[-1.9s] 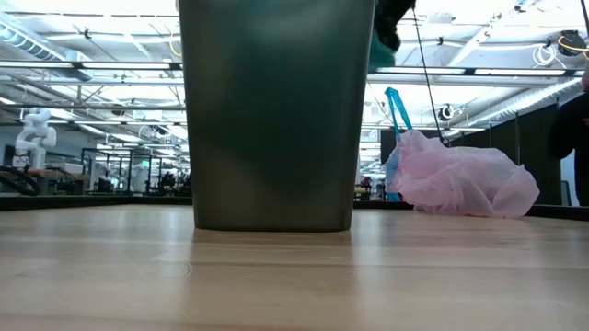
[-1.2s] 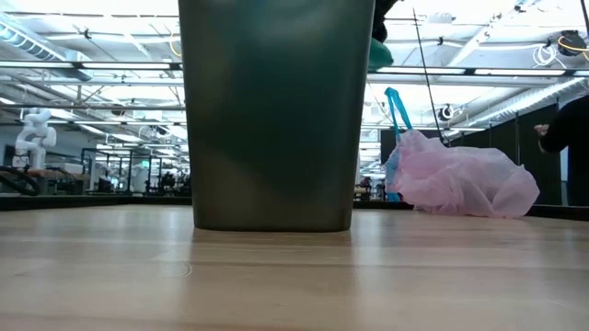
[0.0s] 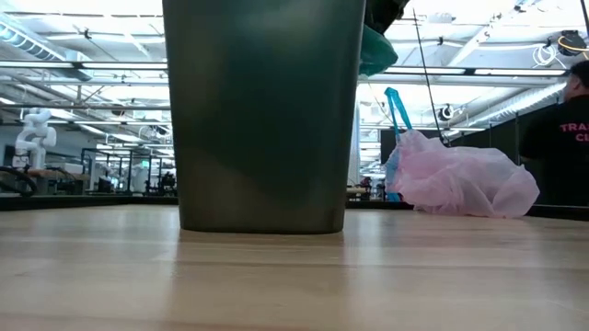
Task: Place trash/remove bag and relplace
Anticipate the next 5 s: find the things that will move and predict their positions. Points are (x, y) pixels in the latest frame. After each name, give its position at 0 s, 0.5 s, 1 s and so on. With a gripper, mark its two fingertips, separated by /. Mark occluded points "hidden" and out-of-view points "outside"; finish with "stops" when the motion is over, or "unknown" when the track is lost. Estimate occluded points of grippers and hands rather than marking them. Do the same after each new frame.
dark gray trash bin: (263, 101) (234, 101) (235, 102) (236, 103) (205, 103) (205, 103) (210, 103) (235, 105) (303, 107) (312, 109) (318, 108)
teal trash bag with blue drawstring: (296, 57) (274, 60) (275, 62) (276, 64) (249, 62) (248, 61) (253, 61) (275, 63) (334, 70) (343, 72) (347, 68)
left gripper: outside outside outside outside outside outside outside outside (245, 39)/(250, 28) (259, 45)/(263, 34) outside
right gripper: (348, 57)/(353, 55) (337, 77)/(344, 79) (342, 85)/(350, 86) (348, 92)/(355, 94) (352, 81)/(361, 85) (354, 52)/(371, 63) (360, 18)/(374, 33) (365, 14)/(377, 27) outside outside outside

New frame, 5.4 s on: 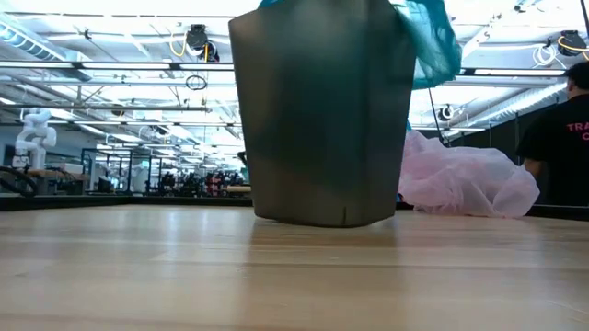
teal trash bag with blue drawstring: (349, 63) (343, 66) (343, 64) (343, 63) (342, 63) (342, 63) (342, 62) (337, 60) (329, 60) stops
left gripper: outside outside outside outside (281, 12)/(285, 4) (279, 11)/(285, 5) (271, 13)/(276, 6) (255, 12)/(257, 8) (223, 43)/(227, 39) (220, 64)/(225, 59) (224, 77)/(229, 71)

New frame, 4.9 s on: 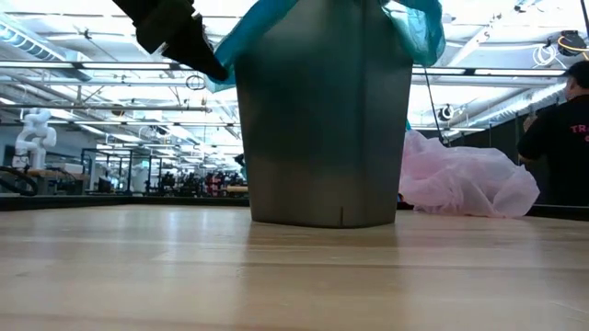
left gripper: (224, 80)/(228, 74) (225, 65)/(230, 59) (221, 54)/(226, 48) (203, 57)/(213, 50) outside outside outside (271, 58)/(283, 49) (269, 59)/(280, 50) (260, 63)/(271, 55) (256, 62)/(268, 55)
right gripper: outside outside outside outside outside outside outside outside (424, 99)/(429, 103) (429, 33)/(435, 38) (421, 23)/(428, 28)

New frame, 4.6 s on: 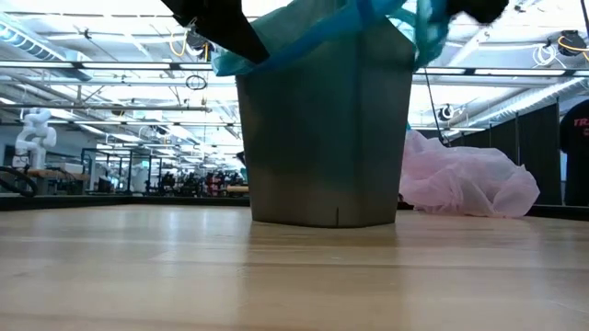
dark gray trash bin: (324, 109) (324, 109) (324, 109) (323, 109) (317, 108) (315, 106) (318, 106) (320, 107) (320, 107) (315, 106) (312, 106)
teal trash bag with blue drawstring: (327, 61) (327, 61) (328, 62) (328, 62) (324, 58) (321, 51) (322, 51) (323, 52) (324, 52) (318, 52) (314, 55)
left gripper: (259, 63)/(270, 56) (256, 62)/(267, 54) (253, 60)/(264, 52) (249, 59)/(261, 51) (235, 59)/(247, 49) (208, 47)/(218, 35) (209, 46)/(219, 35) (210, 45)/(221, 34) (211, 46)/(222, 34) (207, 57)/(214, 46) (210, 69)/(217, 58)
right gripper: (431, 17)/(437, 22) (418, 24)/(426, 30) (406, 32)/(414, 37) (399, 37)/(408, 41) (410, 29)/(419, 34) outside outside outside (419, 37)/(423, 40) (409, 51)/(414, 56) (404, 91)/(409, 96)

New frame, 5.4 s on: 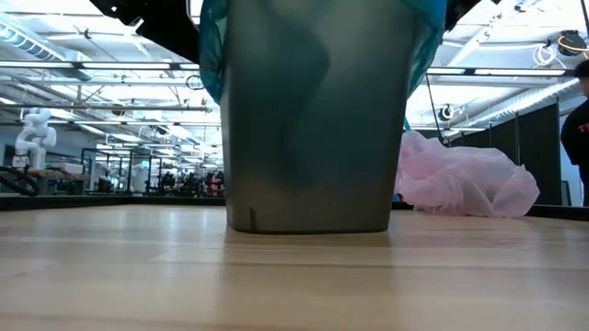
dark gray trash bin: (314, 106) (314, 106) (315, 106) (315, 106) (316, 106) (318, 106) (322, 106) (326, 106) stops
teal trash bag with blue drawstring: (316, 55) (316, 57) (316, 58) (314, 57) (312, 56) (314, 57) (318, 58) (322, 59) (328, 59) (327, 61) (324, 63)
left gripper: (212, 69)/(218, 58) (211, 69)/(217, 58) (210, 69)/(217, 58) (209, 68)/(215, 57) (205, 66)/(212, 55) (206, 64)/(214, 53) (212, 64)/(222, 51) (218, 64)/(229, 50) (225, 64)/(237, 51) outside (201, 25)/(206, 19)
right gripper: (410, 63)/(415, 68) (416, 70)/(421, 77) (422, 78)/(427, 86) (457, 35)/(467, 47) (444, 52)/(453, 62) (423, 90)/(430, 98) (427, 101)/(434, 108) (432, 112)/(438, 118) outside (399, 63)/(410, 70) (400, 62)/(411, 68)

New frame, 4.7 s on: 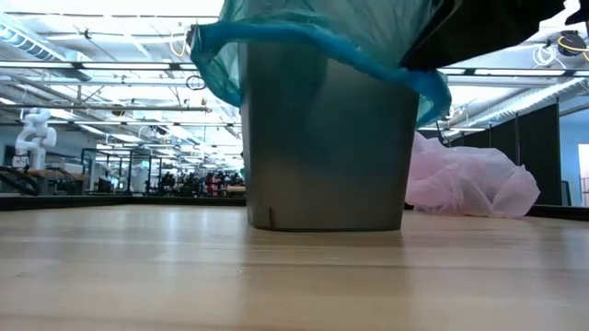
left gripper: outside (201, 25)/(206, 19) (223, 100)/(228, 94) (228, 96)/(227, 84) (232, 62)/(226, 44) (254, 116)/(256, 107) (251, 126)/(253, 116) (224, 106)/(237, 86) (175, 64)/(219, 20) (170, 106)/(218, 83) (173, 108)/(223, 85)
right gripper: (399, 63)/(410, 70) (400, 61)/(411, 67) (401, 63)/(413, 71) (402, 65)/(414, 73) (403, 64)/(415, 73) (409, 68)/(421, 76) (431, 51)/(438, 59) (475, 10)/(484, 16) (471, 7)/(479, 13) outside outside

